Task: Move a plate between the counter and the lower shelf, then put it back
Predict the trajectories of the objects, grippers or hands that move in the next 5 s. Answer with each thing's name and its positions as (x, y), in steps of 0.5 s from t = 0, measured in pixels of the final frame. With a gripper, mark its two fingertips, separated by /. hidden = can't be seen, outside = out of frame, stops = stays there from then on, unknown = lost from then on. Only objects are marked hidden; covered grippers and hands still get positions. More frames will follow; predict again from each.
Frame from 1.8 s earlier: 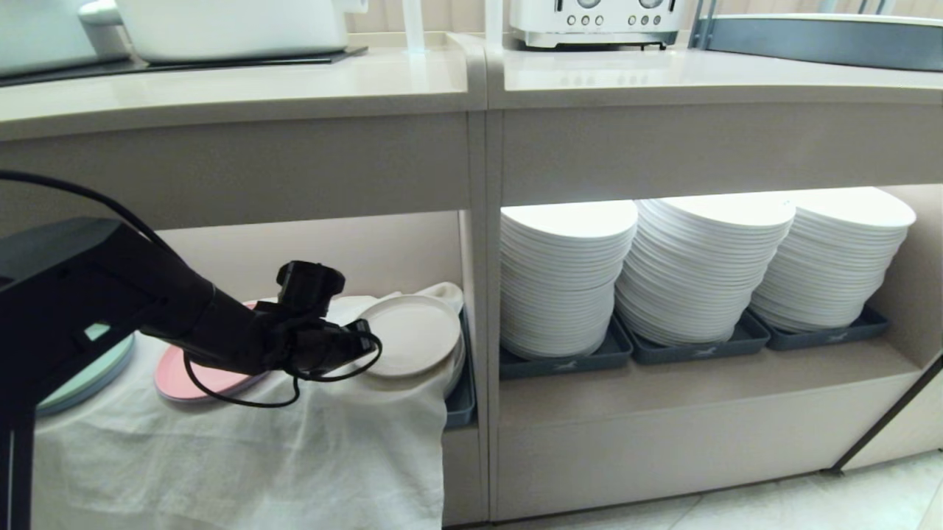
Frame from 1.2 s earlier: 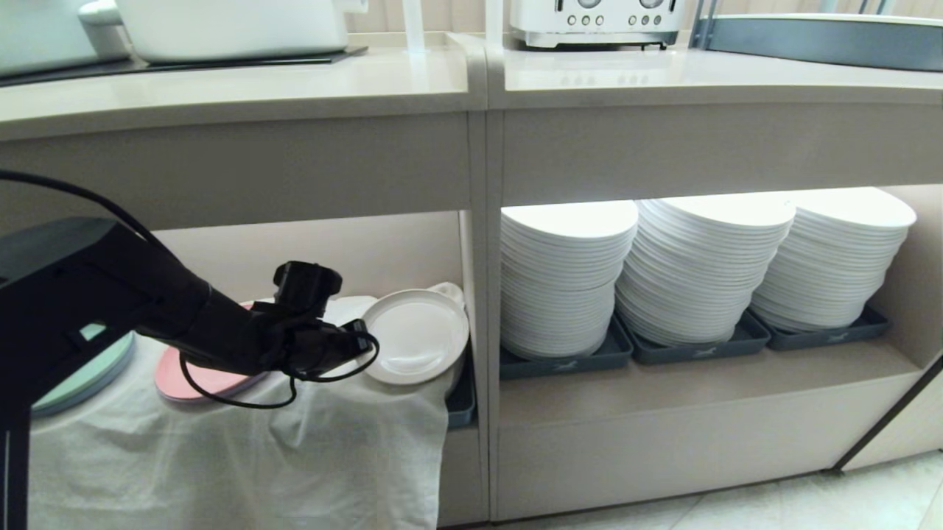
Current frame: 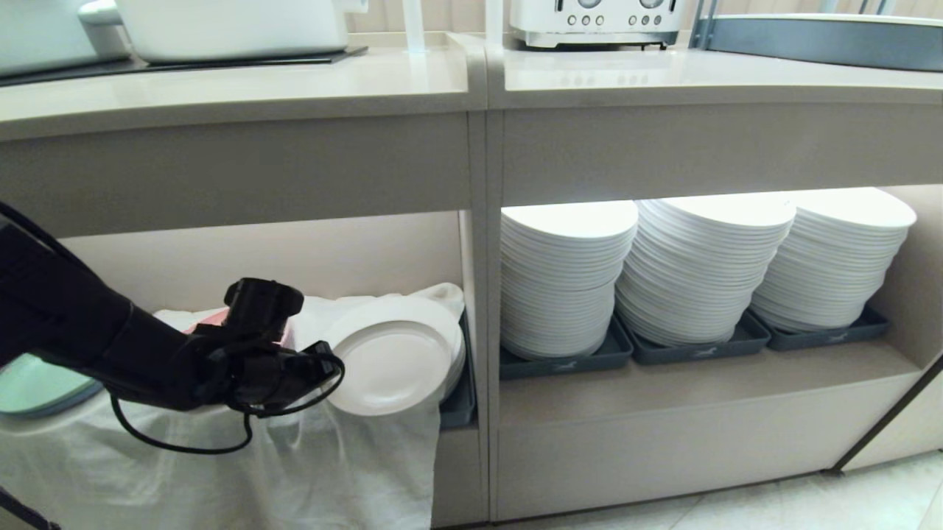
beige plate: (387, 367) (373, 380) (359, 393) (346, 406) (337, 419) (328, 433) (316, 448) (301, 465) (286, 482) (267, 510) (260, 508)
robot's left gripper: (326, 381)/(327, 380) (314, 397)/(315, 396) (289, 410)/(291, 409) (272, 425)/(274, 423) (255, 441)/(257, 440) (247, 458)/(249, 456) (240, 458)/(242, 456) (215, 470)/(217, 468) (198, 501)/(201, 499) outside outside

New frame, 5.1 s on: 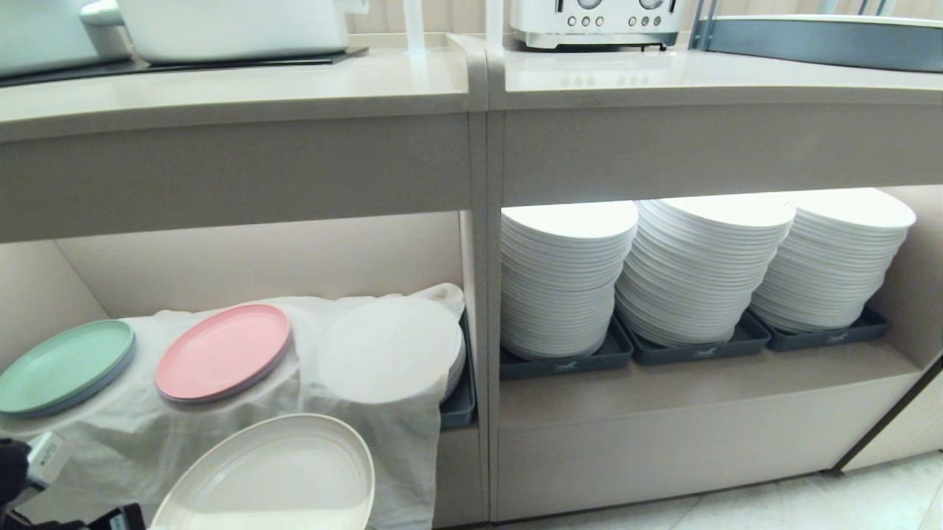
beige plate: (259, 508) (258, 511) (259, 512) (257, 519) (256, 520) (262, 523) (265, 524) stops

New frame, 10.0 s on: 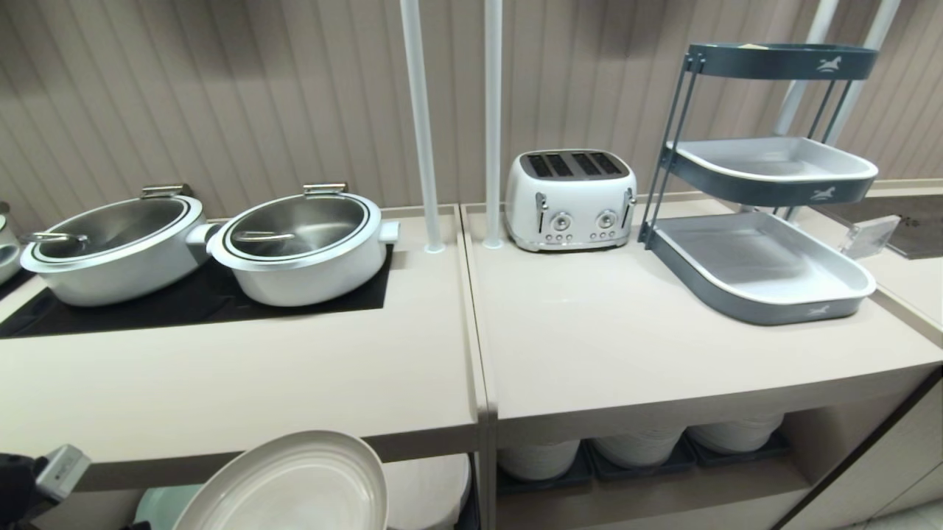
beige plate: (274, 527) (274, 527) (275, 527) (276, 527) (275, 527) (274, 524) (275, 517) (291, 480) (317, 436) (354, 405) (379, 409)
robot's left gripper: outside outside outside outside outside outside outside (196, 500)/(199, 499) (238, 439)/(240, 437) (285, 403)/(287, 403) (317, 409)/(319, 408)

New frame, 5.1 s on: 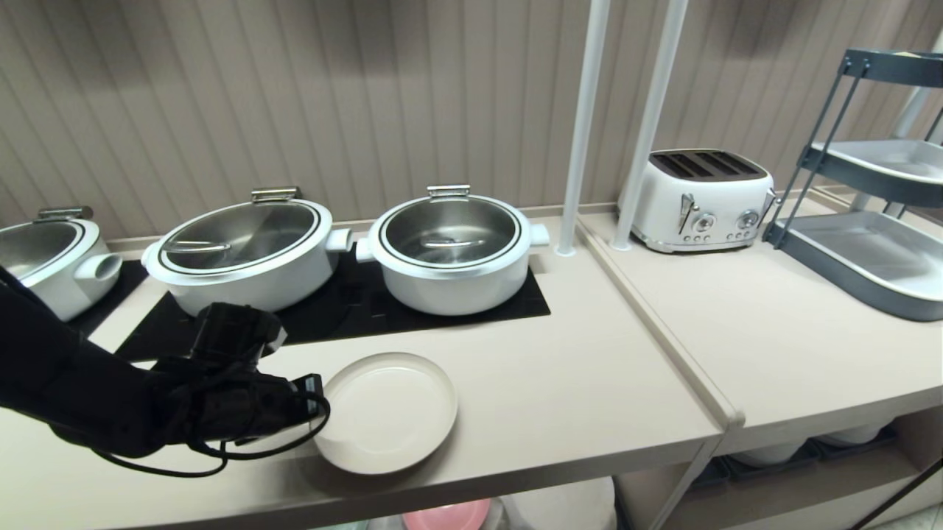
beige plate: (385, 412) (390, 411) (396, 412) (400, 403) stops
robot's left gripper: (320, 409)/(322, 408) (327, 411)/(329, 410) (335, 412)/(336, 411) (338, 403)/(339, 403) (339, 404)/(346, 401) (318, 408)/(358, 392) (291, 391)/(345, 368) (248, 406)/(305, 379) (260, 393)/(262, 392) (257, 390)/(259, 389) (251, 383)/(253, 383)

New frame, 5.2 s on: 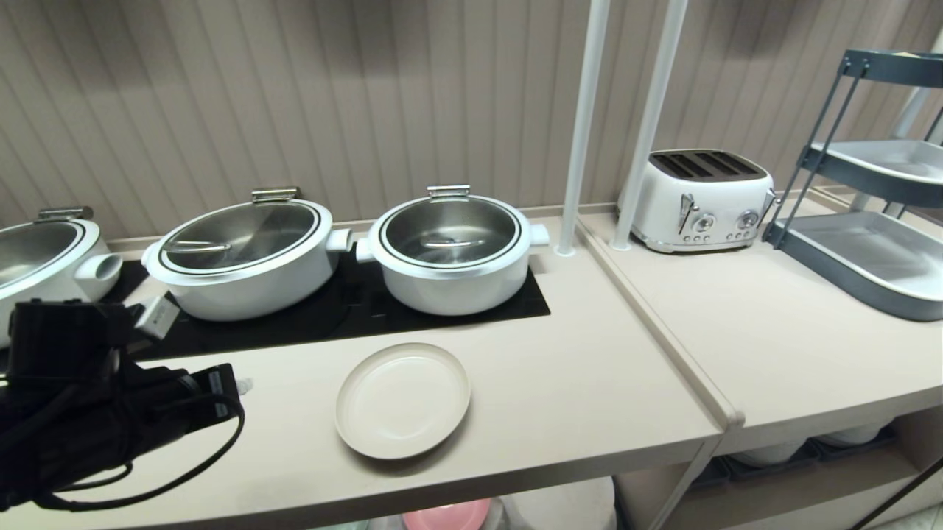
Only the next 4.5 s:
robot's left gripper: (246, 385)/(248, 385) (228, 396)/(231, 396) (199, 450)/(201, 450) (167, 490)/(170, 490) (114, 523)/(117, 523) outside outside outside stops

